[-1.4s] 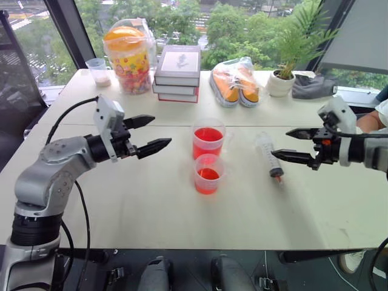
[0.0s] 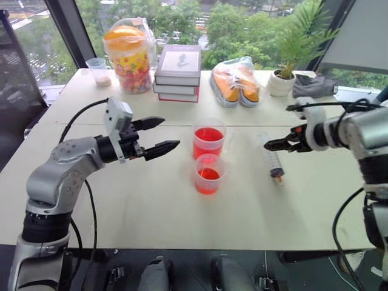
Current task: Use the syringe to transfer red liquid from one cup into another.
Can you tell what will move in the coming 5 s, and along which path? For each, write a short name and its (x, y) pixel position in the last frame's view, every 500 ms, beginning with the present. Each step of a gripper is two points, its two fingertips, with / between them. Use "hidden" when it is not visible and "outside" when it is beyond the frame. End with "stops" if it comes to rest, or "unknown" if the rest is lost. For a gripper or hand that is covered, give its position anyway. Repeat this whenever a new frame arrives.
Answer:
clear plastic syringe: (270, 156) (269, 156) (262, 137) (232, 72) (214, 104) (207, 115) (206, 118) (207, 115) (207, 113) (207, 112) (203, 113)
left gripper: (165, 119)/(180, 141) (165, 119)/(181, 140) (164, 117)/(180, 138) (163, 107)/(178, 129) (173, 89)/(188, 111) (194, 75)/(209, 95) (207, 80)/(213, 87) (210, 77)/(213, 81) (210, 72)/(213, 76) (211, 68)/(213, 73) (204, 55)/(213, 68)
right gripper: (264, 146)/(270, 142) (254, 155)/(266, 148) (248, 135)/(260, 128) (219, 69)/(234, 63) (203, 99)/(218, 94) (196, 112)/(211, 106) (195, 115)/(210, 109) (195, 112)/(211, 106) (196, 111)/(211, 105) (196, 113)/(211, 106) (193, 117)/(208, 109)

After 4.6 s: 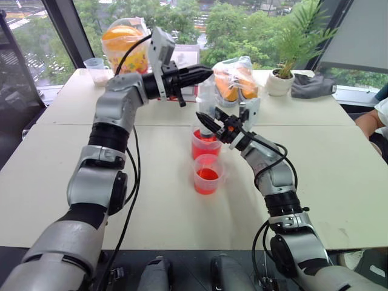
clear plastic syringe: (207, 112) (202, 113) (211, 99) (217, 105) (212, 128) (210, 129) (208, 131) (206, 137) (210, 130) (216, 110) (242, 111)
left gripper: (211, 68)/(213, 72) (202, 52)/(213, 67) (174, 60)/(190, 80) (172, 67)/(188, 87) (193, 73)/(204, 92) (203, 81)/(210, 94) (212, 89)/(216, 95) (213, 99)/(215, 104) (207, 87)/(218, 105) (170, 86)/(185, 104) (169, 102)/(184, 120)
right gripper: (196, 113)/(211, 106) (192, 118)/(207, 110) (198, 105)/(214, 98) (202, 115)/(220, 107) (199, 135)/(215, 124) (196, 136)/(212, 125) (194, 136)/(210, 125) (192, 138)/(209, 127) (196, 130)/(213, 120) (201, 111)/(218, 102) (228, 106)/(243, 100)

